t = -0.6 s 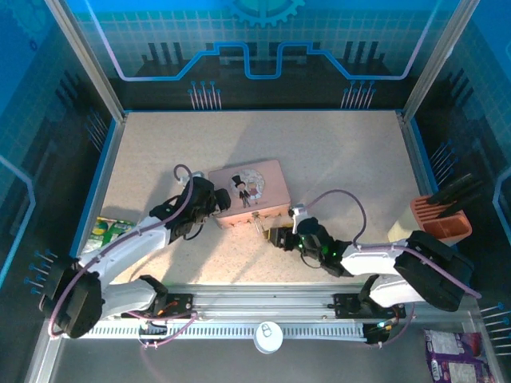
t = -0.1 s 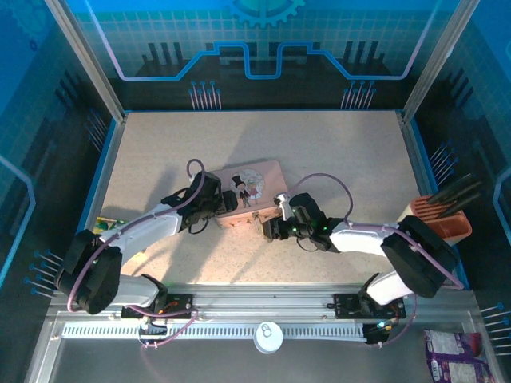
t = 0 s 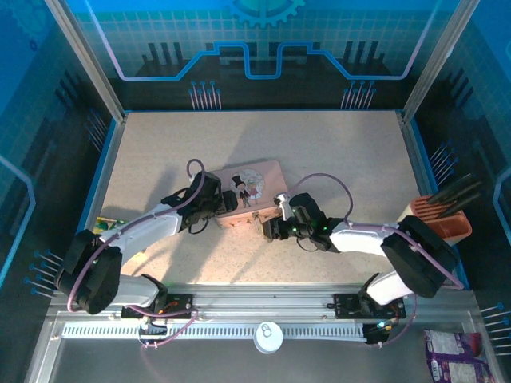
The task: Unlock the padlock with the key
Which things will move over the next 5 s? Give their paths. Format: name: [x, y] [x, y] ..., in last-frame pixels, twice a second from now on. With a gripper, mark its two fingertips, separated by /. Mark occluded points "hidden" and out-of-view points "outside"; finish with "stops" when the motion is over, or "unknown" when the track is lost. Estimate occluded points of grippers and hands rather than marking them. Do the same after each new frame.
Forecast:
brass padlock with key: [262, 227] [262, 226] [262, 225] [265, 224] [269, 224] [271, 223] [270, 221] [271, 219] [278, 216] [287, 211] [294, 206]
robot's left gripper: [209, 206]/[231, 200] [210, 206]/[231, 199] [210, 206]/[231, 199] [213, 209]/[232, 200] [218, 219]/[238, 209] [223, 221]/[242, 210] [223, 220]/[243, 209] [225, 218]/[244, 206] [225, 217]/[244, 206] [224, 217]/[244, 206] [222, 207]/[243, 197]
robot's right gripper: [263, 226]/[271, 223] [260, 227]/[266, 225] [258, 222]/[259, 222] [263, 220]/[263, 220] [270, 221]/[271, 221] [273, 221]/[274, 221] [273, 217]/[273, 217] [274, 212]/[275, 213] [283, 206]/[284, 206] [292, 204]/[293, 205] [294, 195]/[294, 196]

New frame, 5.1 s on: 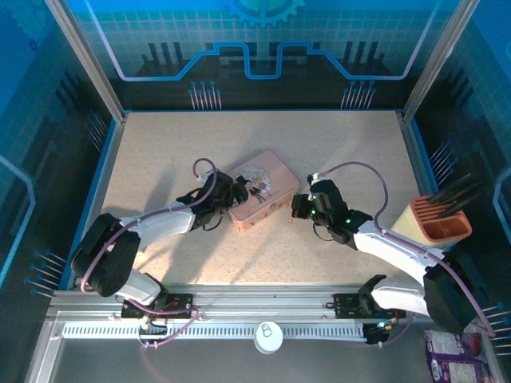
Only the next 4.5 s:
pink tin box: [257, 190] [259, 183] [261, 176] [263, 170] stops
brass padlock with key: [295, 206] [296, 217] [297, 228] [298, 239] stops
robot's left gripper: [220, 201]/[240, 192] [224, 179]/[246, 172] [210, 183]/[236, 177] [188, 198]/[215, 194] [171, 193]/[200, 189] [148, 193]/[178, 188] [150, 187]/[179, 181] [158, 182]/[185, 179] stops
robot's right gripper: [294, 199]/[295, 199] [302, 223]/[303, 222] [296, 229]/[297, 229] [290, 232]/[296, 230] [287, 224]/[304, 217] [307, 196]/[335, 186] [331, 196]/[360, 191] [331, 184]/[359, 180] [329, 179]/[357, 175] [333, 178]/[361, 176]

